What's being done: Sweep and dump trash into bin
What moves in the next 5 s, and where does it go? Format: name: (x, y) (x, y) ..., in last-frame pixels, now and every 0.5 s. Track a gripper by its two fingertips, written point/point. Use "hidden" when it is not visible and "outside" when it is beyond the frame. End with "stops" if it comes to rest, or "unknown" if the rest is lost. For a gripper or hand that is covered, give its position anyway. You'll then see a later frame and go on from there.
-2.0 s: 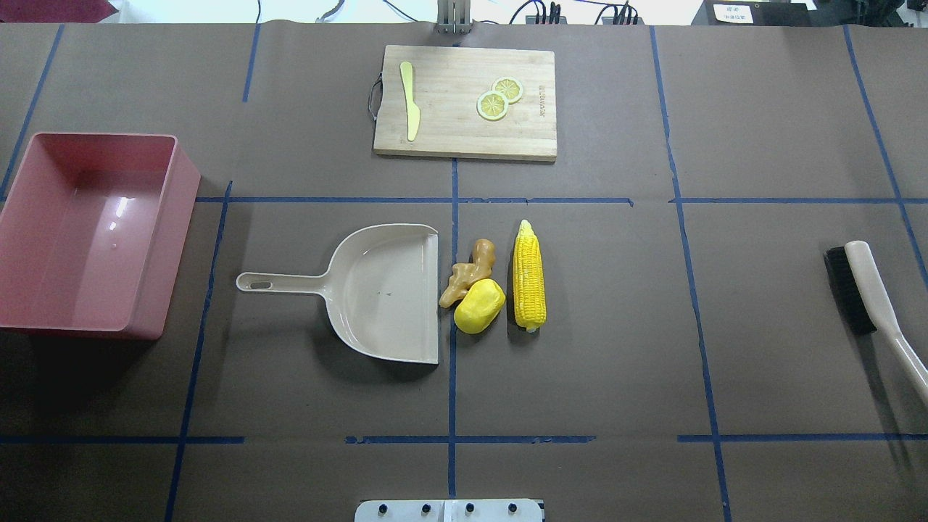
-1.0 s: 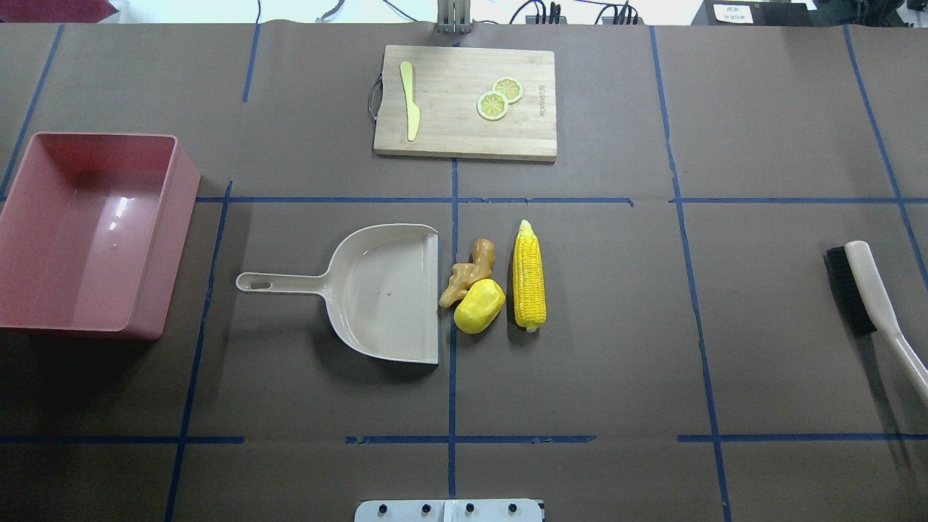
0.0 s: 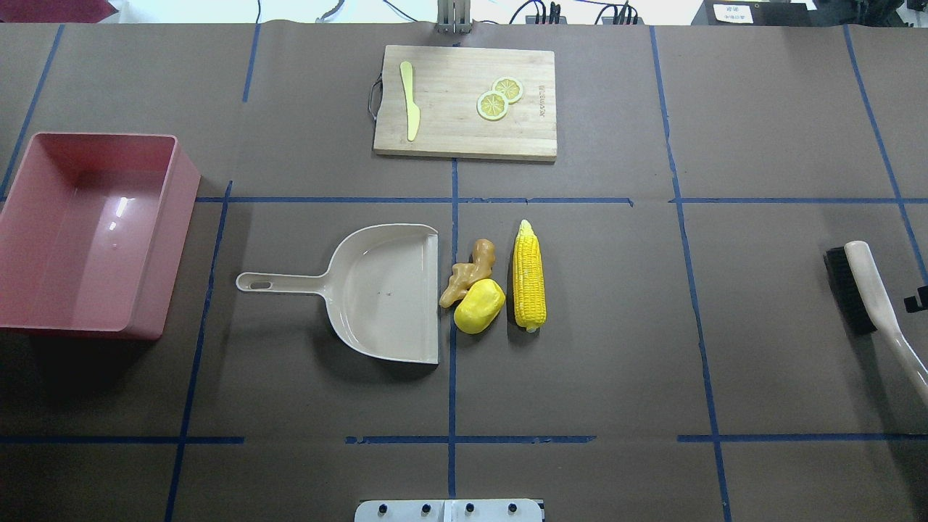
hand brush with black bristles: (873, 309) (873, 309) (873, 309) (871, 307) (843, 296) (783, 280) (726, 276) (691, 276) (675, 278) (660, 281) (632, 289)
robot's left gripper: outside (55, 189)/(99, 211) (127, 186)/(166, 216) (192, 201)/(228, 236) (268, 223)/(288, 272) (282, 228)/(282, 282) (282, 252)/(281, 304) (290, 266)/(290, 316) (298, 271)/(298, 305) (294, 270)/(294, 289) (298, 270)/(298, 289)
robot's right gripper: (904, 306)/outside (881, 339)/outside (873, 363)/(923, 365) (885, 377)/(916, 378) (869, 365)/(883, 364) (786, 351)/(800, 350) (720, 347)/(735, 347) (695, 342)/(710, 342) (681, 347)/(696, 347) (664, 350)/(679, 349) (639, 357)/(654, 357)

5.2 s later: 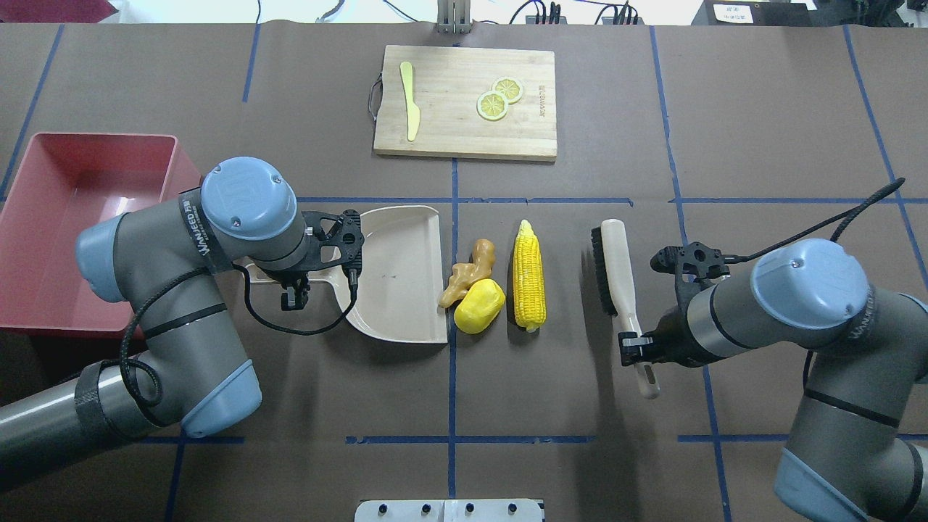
beige dustpan: (376, 274) (385, 277) (395, 277) (415, 278) (431, 275) (443, 269) (453, 257) (433, 231) (337, 184) (178, 124) (59, 114)
hand brush with black bristles: (621, 293) (577, 318) (541, 319) (511, 311) (504, 307) (506, 298) (537, 283) (624, 265) (697, 253) (725, 248) (755, 249)
yellow corn cob: (529, 278) (528, 278) (509, 275) (481, 269) (476, 262) (475, 256) (484, 248) (466, 224) (371, 181) (212, 126) (90, 123)
yellow lemon-like toy: (478, 306) (478, 306) (463, 303) (426, 297) (433, 297) (439, 294) (448, 286) (431, 262) (334, 218) (170, 160) (46, 151)
ginger root: (468, 273) (469, 272) (461, 261) (438, 240) (444, 241) (445, 240) (448, 234) (426, 210) (332, 165) (179, 104) (57, 88)
robot's left gripper: (303, 269)/(303, 288) (311, 270)/(311, 289) (322, 271)/(322, 291) (344, 270)/(344, 289) (364, 270)/(365, 289) (374, 270)/(375, 289) (382, 269)/(385, 287) (375, 257)/(379, 276) (288, 205)/(294, 223) (108, 144)/(112, 163) outside
robot's right gripper: (622, 361)/(638, 361) (578, 391)/(595, 391) (535, 390)/(552, 390) (504, 383)/(520, 383) (494, 381)/(511, 381) (496, 376)/(513, 376) (528, 360)/(545, 361) (611, 331)/(630, 334) (695, 326)/(715, 330) (718, 321)/(738, 324) (747, 323)/(767, 325)

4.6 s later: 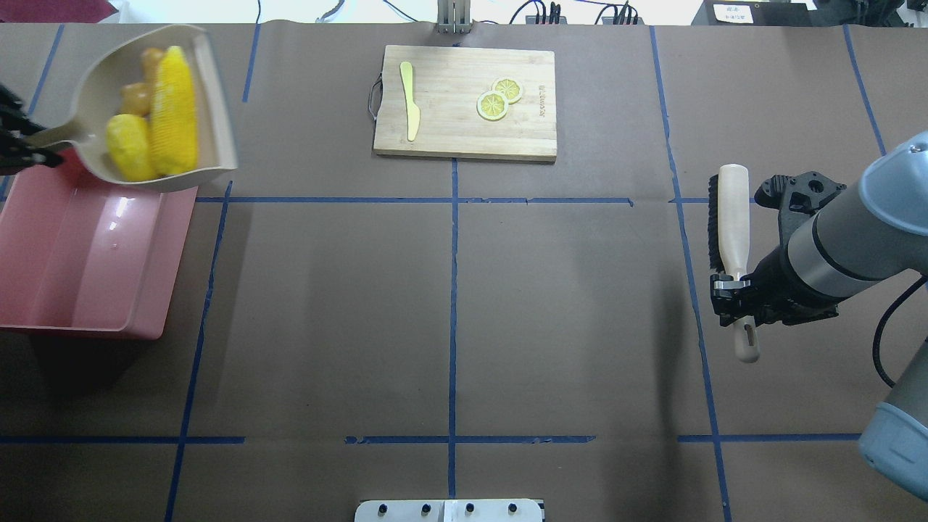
beige dustpan: (139, 110) (34, 115) (10, 125) (0, 133) (16, 121) (91, 111) (245, 191) (327, 260) (357, 286) stops
hand brush with black bristles: (732, 246) (762, 250) (768, 253) (769, 255) (761, 253) (744, 253) (722, 254) (716, 256) (724, 266) (743, 288) (769, 306)
yellow corn cob: (174, 113) (64, 126) (58, 185) (69, 254) (84, 306) stops
yellow lemon-like toy: (130, 146) (19, 153) (5, 169) (24, 203) (76, 270) (48, 270) stops
ginger root: (142, 90) (31, 87) (32, 127) (68, 173) (142, 203) stops
robot's left gripper: (60, 143)/(63, 163) outside outside outside outside outside (178, 176)/(174, 196) (263, 259)/(261, 278) (291, 273)/(289, 292) (252, 195)/(250, 247) (116, 129)/(126, 184)
robot's right gripper: (722, 321)/(742, 324) (756, 324)/(775, 325) (763, 325)/(782, 327) (762, 326)/(782, 328) (754, 324)/(773, 326) (738, 323)/(756, 325) (717, 325)/(735, 326) (712, 327)/(731, 328) (715, 330)/(733, 330) (743, 352)/(760, 352) (790, 385)/(806, 385)

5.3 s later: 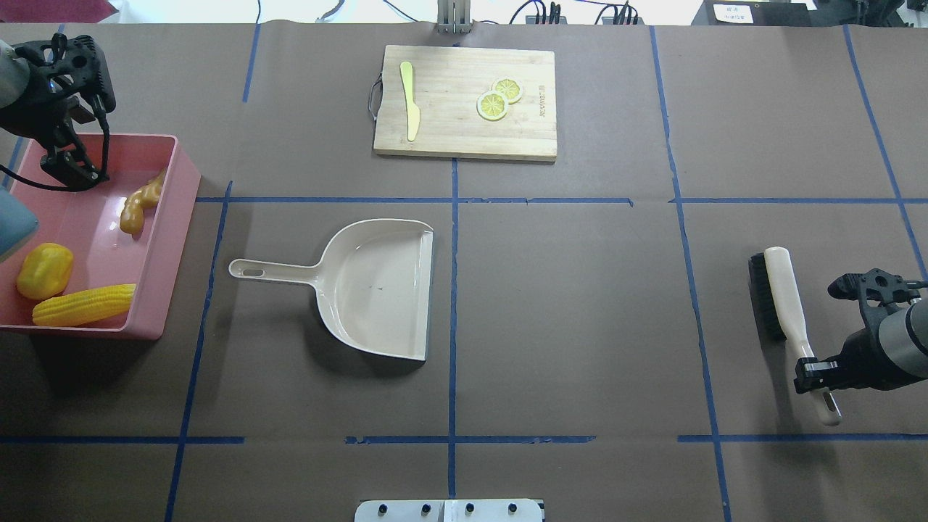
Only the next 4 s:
robot's left gripper: (90, 125)/(103, 180) (85, 125)/(98, 179) (28, 115)/(52, 168) outside outside outside outside outside outside
robot's right gripper: (796, 387)/(812, 387) (790, 387)/(817, 387) (820, 326)/(874, 334) (919, 286)/outside outside outside outside stops

